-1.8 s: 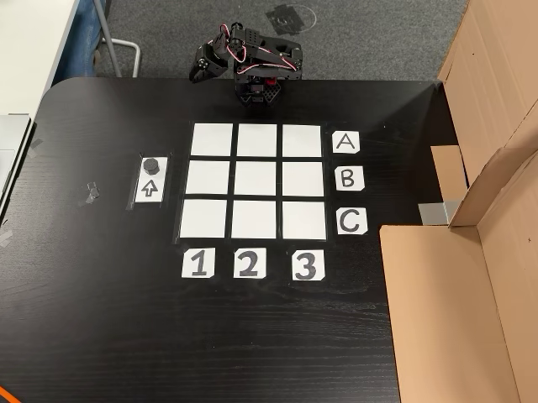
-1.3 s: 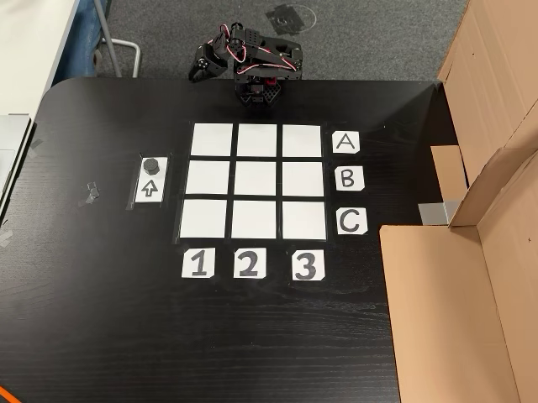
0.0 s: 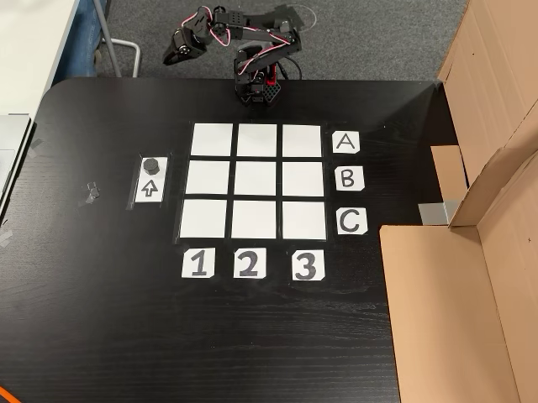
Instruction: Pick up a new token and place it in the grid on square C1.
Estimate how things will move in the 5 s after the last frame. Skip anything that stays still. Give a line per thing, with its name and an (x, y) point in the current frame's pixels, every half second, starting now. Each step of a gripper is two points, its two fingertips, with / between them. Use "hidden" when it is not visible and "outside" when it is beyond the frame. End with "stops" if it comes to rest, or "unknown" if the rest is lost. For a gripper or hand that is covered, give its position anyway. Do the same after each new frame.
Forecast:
gripper: (164, 64)/(164, 64) (149, 74)/(149, 74) (134, 79)/(132, 80) (138, 98)/(134, 103) (141, 112)/(140, 123) (137, 128)/(138, 141) (144, 141)/(150, 156) (138, 147)/(146, 163) (137, 153)/(146, 170) (141, 160)/(150, 173) (139, 163)/(144, 170)

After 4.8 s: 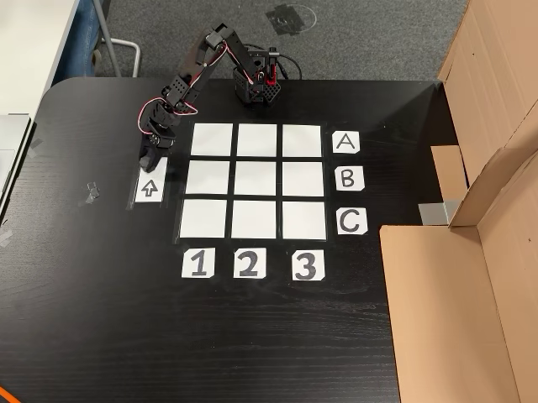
dark round token: (146, 164) (144, 165) (149, 172) (168, 188) (187, 203) (194, 212) (195, 218) stops
gripper: (141, 162)/(146, 170) (138, 165)/(142, 172) (142, 173)/(148, 179) (160, 188)/(168, 194) (180, 206)/(190, 211) (188, 213)/(198, 217) (188, 212)/(212, 223) (170, 188)/(191, 196) (143, 135)/(155, 138) (131, 93)/(127, 91) (144, 72)/(132, 65)

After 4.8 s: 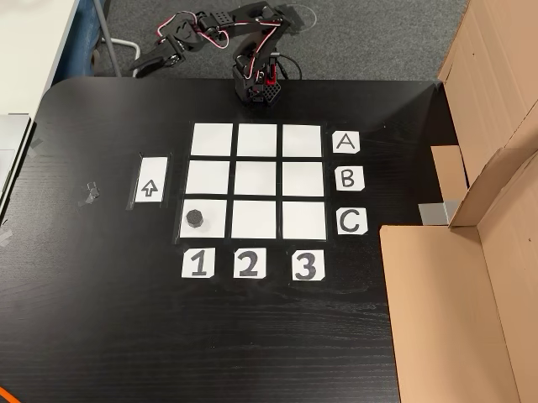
gripper: (137, 78)/(127, 73) (155, 71)/(144, 65) (172, 81)/(172, 81) (184, 86)/(184, 86) stops

